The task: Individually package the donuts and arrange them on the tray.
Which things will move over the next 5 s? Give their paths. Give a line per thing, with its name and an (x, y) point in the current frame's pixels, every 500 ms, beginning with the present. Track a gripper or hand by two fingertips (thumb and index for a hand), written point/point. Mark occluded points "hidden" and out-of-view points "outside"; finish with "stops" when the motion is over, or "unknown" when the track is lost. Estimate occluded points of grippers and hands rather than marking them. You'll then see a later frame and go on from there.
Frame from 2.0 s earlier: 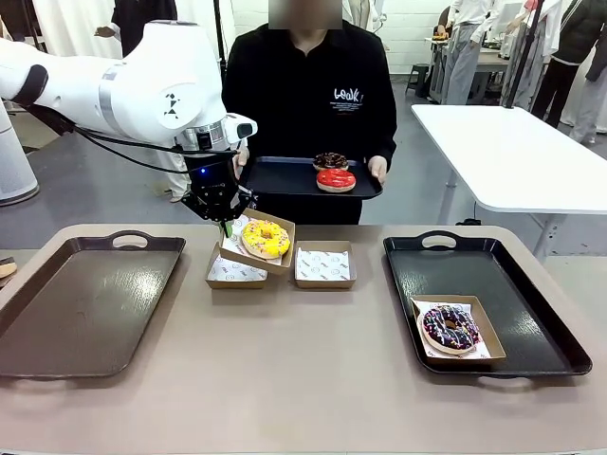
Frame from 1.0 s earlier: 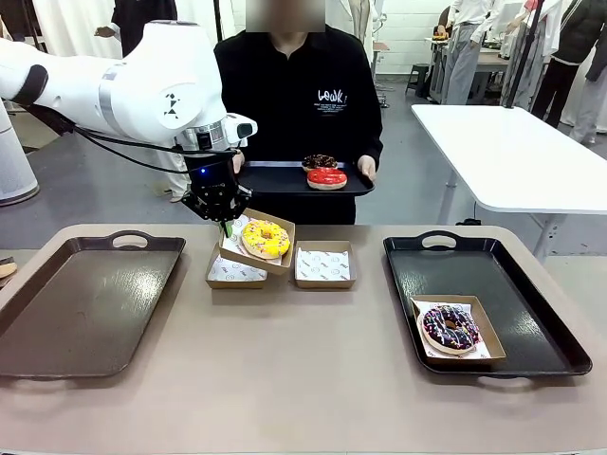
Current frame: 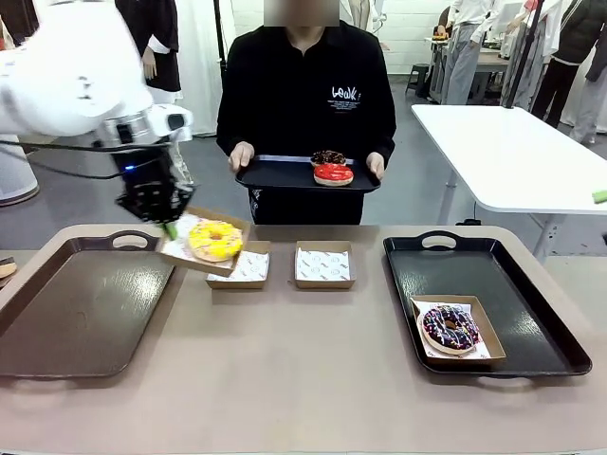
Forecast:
yellow sprinkled donut: (215, 241) (140, 282) (125, 288) (125, 288) (125, 288) (124, 289) (111, 297) (97, 306) (92, 310) stops
paper-lined cardboard box: (204, 242) (126, 282) (111, 287) (111, 287) (111, 287) (110, 287) (97, 295) (83, 304) (78, 308) stops
red glazed donut: (333, 174) (333, 170) (330, 170) (328, 168) (329, 166) (327, 165) stops
brown chocolate donut: (328, 160) (328, 157) (326, 156) (325, 155) (326, 153) (325, 152) stops
small black serving tray: (307, 173) (307, 170) (304, 169) (303, 167) (304, 165) (303, 164) stops
hand on the left: (244, 164)/(236, 173) (244, 160)/(236, 168) (243, 159)/(235, 166) (242, 157)/(234, 165) (243, 155)/(234, 163) stops
hand on the right: (373, 172)/(380, 178) (374, 168)/(380, 174) (371, 166)/(377, 174) (370, 163)/(376, 172) (370, 161)/(376, 170) (369, 160)/(375, 170) (368, 160)/(373, 169) (367, 159)/(372, 168) (366, 159)/(372, 168) outside outside
robot's left gripper: (168, 239)/(167, 239) (97, 279)/(96, 279) (78, 288)/(78, 288) (79, 288)/(78, 288) (79, 288)/(78, 288) (78, 288)/(77, 288) (58, 295)/(57, 295) (44, 302)/(43, 302) stops
robot's right gripper: (600, 236)/(586, 196) (490, 201)/(463, 171) (452, 221)/(423, 196) (454, 221)/(426, 195) (454, 221)/(426, 195) (449, 225)/(417, 201) (413, 223)/(372, 210) (384, 214)/(343, 206) (368, 226)/(328, 223) (376, 247)/(338, 246) (376, 258)/(339, 258)

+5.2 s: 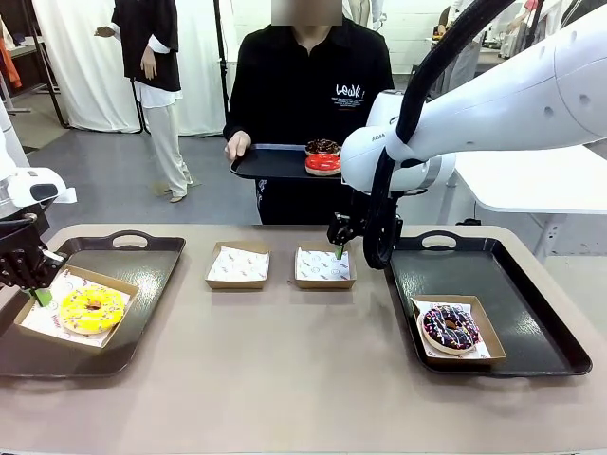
yellow sprinkled donut: (92, 310) (96, 310) (101, 310) (105, 316) (110, 322) (112, 322) (111, 326) (110, 329) stops
paper-lined cardboard box: (78, 308) (81, 308) (87, 309) (91, 315) (97, 320) (99, 321) (98, 325) (97, 328) stops
paper-lined cardboard box: (324, 264) (324, 264) (324, 264) (324, 264) (324, 264) (324, 264) (324, 264) (325, 265) (325, 265) (328, 247) (331, 217)
robot's left gripper: (44, 302)/(44, 302) (46, 303)/(45, 303) (53, 305)/(52, 305) (57, 311)/(57, 311) (64, 315)/(64, 315) (66, 315)/(65, 315) (76, 319)/(57, 318) (79, 320)/(55, 318) (87, 313)/(39, 310) (85, 294)/(40, 300) (12, 240)/(3, 276)
robot's right gripper: (376, 258)/(339, 258) (372, 255)/(334, 252) (366, 258)/(329, 253) (370, 258)/(333, 254) (370, 260)/(333, 256) (370, 264)/(334, 260) (363, 265)/(338, 262) (358, 265)/(340, 263) (349, 264)/(349, 264) (346, 254)/(345, 254) (358, 213)/(357, 213)

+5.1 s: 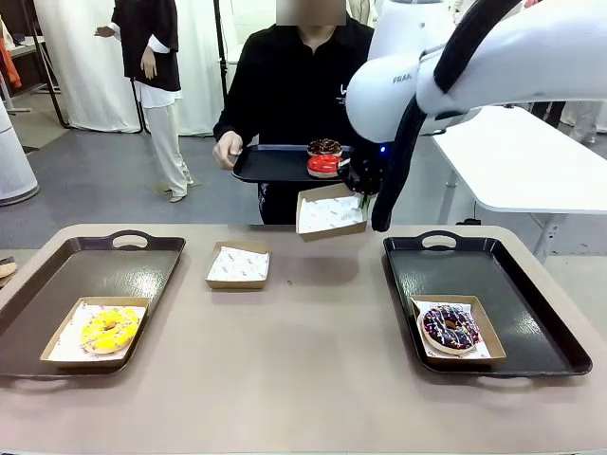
paper-lined cardboard box: (332, 211) (335, 200) (337, 203) (339, 206) (340, 207) (340, 208) (340, 209) (341, 209) (369, 212) (422, 225) (436, 243)
red glazed donut: (326, 166) (325, 167) (318, 154) (311, 142) (319, 161) (331, 188) (338, 205) (338, 205) (363, 209) (412, 224) (426, 242)
brown chocolate donut: (324, 149) (324, 149) (323, 151) (322, 152) (321, 154) (319, 155) (315, 156) (305, 157) (301, 158) (309, 157) (321, 155)
small black serving tray: (303, 165) (303, 167) (301, 168) (300, 169) (299, 170) (298, 171) (294, 172) (283, 172) (279, 172) (287, 171) (300, 170)
hand on the left: (236, 153)/(232, 168) (295, 145)/(310, 137) (296, 144)/(318, 137) (297, 143)/(327, 136) (295, 142)/(314, 140) (293, 140)/(297, 146) (276, 144)/(270, 154) (236, 158)/(229, 166) (214, 166)/(206, 173) (222, 164)/(214, 172) (234, 163)/(227, 170)
hand on the right: outside outside outside outside outside outside (359, 168)/(366, 176) (350, 168)/(357, 176) (347, 168)/(353, 176) (355, 166)/(361, 174) (367, 163)/(373, 173)
robot's left gripper: outside outside outside outside outside outside outside outside outside (43, 171)/(30, 214) (140, 164)/(108, 193)
robot's right gripper: (362, 206)/(361, 206) (367, 195)/(366, 195) (370, 197)/(369, 197) (373, 203)/(372, 203) (372, 202)/(371, 202) (372, 202)/(372, 202) (372, 202)/(372, 202) (372, 202)/(372, 202) (388, 202)/(388, 202) (456, 219)/(456, 219) (462, 238)/(462, 238)

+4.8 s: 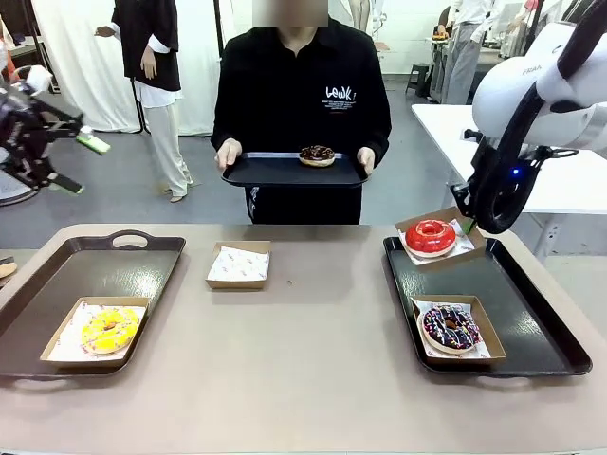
paper-lined cardboard box: (441, 239) (432, 246) (433, 244) (433, 244) (433, 244) (437, 248) (438, 255) (436, 261) (436, 261) (433, 261) (431, 260)
red glazed donut: (431, 238) (421, 245) (423, 244) (423, 244) (423, 244) (427, 248) (429, 255) (427, 260) (428, 260) (425, 260) (423, 259)
brown chocolate donut: (317, 156) (326, 155) stops
small black serving tray: (295, 171) (305, 169) (306, 169) (307, 170) (307, 169) (308, 168) (308, 168) (308, 167) stops
hand on the left: (230, 163)/(222, 171) (240, 162)/(232, 169) (242, 161)/(234, 168) stops
hand on the right: (363, 164)/(369, 173) (371, 162)/(377, 172) (374, 164)/(380, 173) (375, 164)/(380, 173) (375, 163)/(380, 173) (375, 162)/(381, 172) (376, 161)/(381, 172) (375, 161)/(381, 172) stops
robot's left gripper: (108, 155)/(84, 191) (171, 196)/(134, 215) (204, 222)/(166, 230) (224, 229)/(187, 232) (222, 228)/(185, 230) (228, 230)/(191, 231) (235, 238)/(198, 236) (239, 246)/(202, 243) (239, 250)/(202, 246) (234, 257)/(197, 254) (226, 257)/(189, 254)
robot's right gripper: (466, 233)/(466, 232) (456, 241)/(455, 241) (458, 238)/(457, 238) (458, 238)/(457, 238) (458, 238)/(457, 238) (461, 242)/(460, 242) (464, 254)/(463, 254) (461, 257)/(460, 257) (466, 256)/(465, 256) (461, 256)/(460, 256) (457, 254)/(456, 254)

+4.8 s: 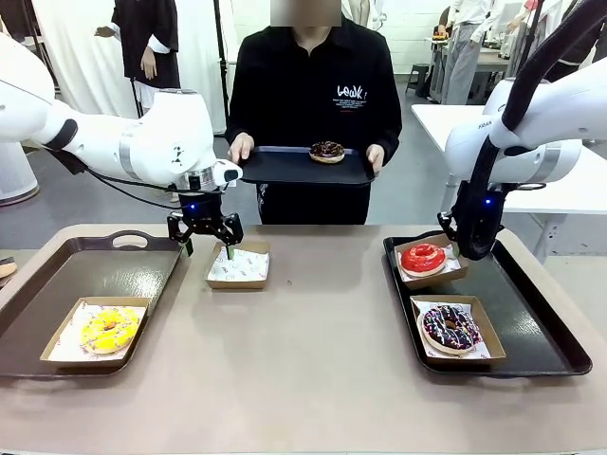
paper-lined cardboard box: (239, 264) (239, 264) (239, 264) (239, 264) (239, 265) (238, 265) (238, 266) (241, 254) (246, 238) (249, 212) (251, 204)
hand on the left: (244, 157)/(235, 163) (245, 157)/(235, 164) (246, 157)/(236, 164) (248, 157)/(237, 163) (249, 156)/(238, 163) (249, 156)/(238, 163) (249, 157)/(238, 163) (247, 157)/(237, 163) (246, 155)/(236, 162) (283, 142)/(288, 141) (312, 146)/(330, 143)
robot's left gripper: (230, 258)/(192, 255) (228, 258)/(190, 255) (230, 261)/(192, 257) (230, 262)/(192, 259) (225, 265)/(202, 264) (218, 266)/(211, 266) (215, 266)/(214, 266) (214, 264)/(214, 264) (218, 232)/(217, 232) (222, 202)/(222, 202) (224, 201)/(224, 201)
robot's right gripper: (458, 255)/(457, 255) (456, 253)/(456, 253) (453, 259)/(453, 258) (470, 258)/(436, 255) (471, 256)/(435, 253) (473, 254)/(433, 251) (473, 255)/(433, 252) (472, 253)/(433, 248) (515, 245)/(490, 222) (594, 283)/(588, 249) outside

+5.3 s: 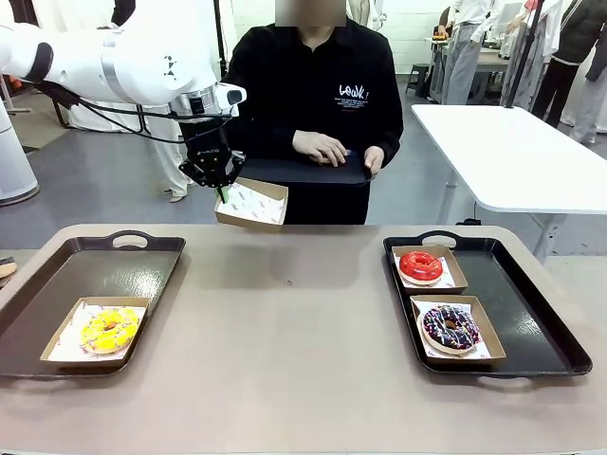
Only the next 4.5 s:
paper-lined cardboard box: (251, 204) (251, 205) (251, 207) (251, 208) (248, 209) (229, 209) (119, 241) (73, 248) (71, 252) (121, 246)
brown chocolate donut: (325, 154) (309, 141) (257, 203) (256, 208) (253, 208) (235, 211) (129, 241) (83, 249) (82, 253) (130, 247)
small black serving tray: (302, 167) (302, 167) (304, 167) (304, 169) (298, 172) (287, 174) (287, 173) (299, 172) (342, 159) (386, 149)
hand on the left: (321, 157)/(346, 155) (303, 146)/(332, 141) (256, 196)/(285, 200) (293, 170)/(284, 182) (237, 160)/(231, 167) (226, 171)/(217, 175) (225, 169)/(216, 175) (236, 169)/(228, 177) (289, 160)/(285, 173) (357, 155)/(358, 167)
hand on the right: (368, 165)/(374, 173) (368, 165)/(374, 173) (370, 164)/(377, 172) (369, 166)/(376, 173) (364, 169)/(371, 178) (353, 172)/(359, 179) (352, 169)/(359, 176) (361, 165)/(368, 173) (389, 147)/(401, 152) (414, 131)/(428, 134)
robot's left gripper: (224, 201)/(224, 201) (224, 201)/(224, 201) (224, 201)/(224, 201) (224, 202)/(224, 202) (224, 202)/(224, 202) (204, 203)/(203, 203) (82, 228)/(81, 228) (38, 240)/(38, 240) (40, 243)/(39, 243) (92, 237)/(91, 237)

